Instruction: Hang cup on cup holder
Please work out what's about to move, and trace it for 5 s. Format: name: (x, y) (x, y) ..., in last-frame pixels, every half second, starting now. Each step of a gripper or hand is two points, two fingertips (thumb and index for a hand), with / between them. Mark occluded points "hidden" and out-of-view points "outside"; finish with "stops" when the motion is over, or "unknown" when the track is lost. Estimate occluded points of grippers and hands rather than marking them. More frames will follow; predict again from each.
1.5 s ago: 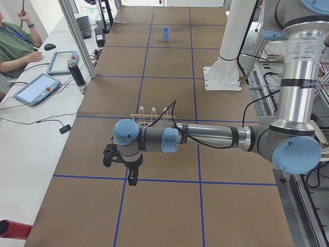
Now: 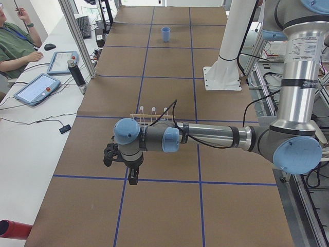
human hand on the left: (21, 10)/(17, 12) (21, 10)/(18, 10) (21, 9)/(19, 7) (22, 8)/(19, 6) (22, 8)/(19, 5) (22, 9)/(19, 7) (23, 11)/(20, 10) stops
robot's left gripper: (136, 181)/(138, 162) (133, 176)/(136, 157) (135, 175)/(137, 156) (137, 181)/(138, 162) (128, 182)/(131, 163) (120, 172)/(124, 154) (120, 170)/(123, 152) stops
robot's right gripper: (159, 4)/outside (156, 4)/(156, 0) (154, 5)/(153, 1) (152, 13)/(152, 9) (153, 17)/(153, 13) (157, 23)/(156, 19) (162, 26)/(161, 22) (165, 30)/(164, 26) (166, 31)/(165, 28) stops

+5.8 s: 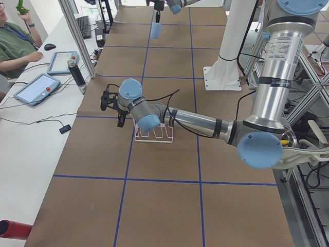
light blue cup: (156, 30) (163, 23) (170, 17) (174, 14) (178, 11) (181, 10) (184, 8) stops
human hand on the right: (41, 52)/(43, 56) (41, 52)/(43, 56) (41, 52)/(43, 56) (41, 52)/(43, 56) (39, 51)/(42, 54) (31, 41)/(34, 45) (24, 31)/(26, 35) (42, 46)/(45, 49) (44, 49)/(47, 52) (43, 51)/(46, 54) (41, 52)/(44, 55)
robot's left gripper: (120, 125)/(123, 109) (125, 90)/(126, 73) (144, 61)/(143, 44) (168, 31)/(165, 16) (178, 22)/(174, 8) (179, 23)/(175, 9) (182, 23)/(178, 10) (186, 24)/(181, 10) (188, 21)/(183, 8) stops
robot's right gripper: (156, 29)/(156, 29) (160, 25)/(160, 25) (169, 21)/(169, 21) (176, 19)/(176, 19) (179, 15)/(178, 16) (181, 14)/(181, 15) (183, 16)/(183, 16) stops

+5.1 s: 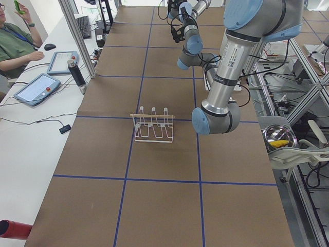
light blue cup: (186, 10) (186, 10) (186, 10) (187, 10) (179, 17) (165, 32) (151, 43) (144, 55) (143, 69) (145, 86) (139, 94)
robot's left gripper: (188, 21)/(183, 8) (187, 19)/(184, 9) (187, 20)/(184, 10) (188, 20)/(185, 10) (182, 25)/(179, 15) (168, 39)/(167, 28) (153, 47)/(153, 36) (145, 56)/(146, 45) (145, 75)/(146, 67) (147, 90)/(148, 82) (138, 93)/(139, 86)
robot's right gripper: (184, 18)/(184, 18) (184, 17)/(184, 19) (184, 13)/(184, 22) (182, 9)/(181, 22) (165, 7)/(164, 18) (145, 5)/(145, 10) (132, 1)/outside (137, 3)/outside (144, 5)/outside (148, 5)/outside (150, 6)/(150, 0)

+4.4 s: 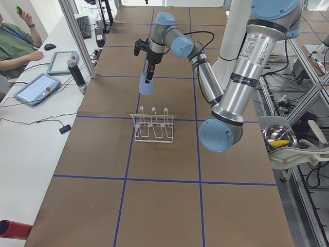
light blue cup: (147, 84) (140, 92) (138, 97) (137, 99) (137, 101) (138, 104) (140, 107) (142, 111) (143, 113) stops
robot's left gripper: (148, 88)/(149, 81) (140, 92)/(140, 85) (134, 98)/(135, 91) (134, 100)/(135, 92) (136, 100)/(137, 92) (137, 102)/(137, 95) (138, 106)/(138, 98) (136, 111)/(137, 101) (135, 115)/(137, 104) (125, 127)/(128, 115) (116, 154)/(123, 138)
robot's right gripper: (148, 4)/outside (150, 6)/outside (151, 6)/(151, 1) (151, 6)/(151, 1) (151, 6)/(151, 1) (151, 6)/(151, 0) (151, 6)/(151, 1) (152, 7)/(153, 2) (153, 8)/(153, 3) (154, 8)/(154, 3) (155, 8)/(155, 2)

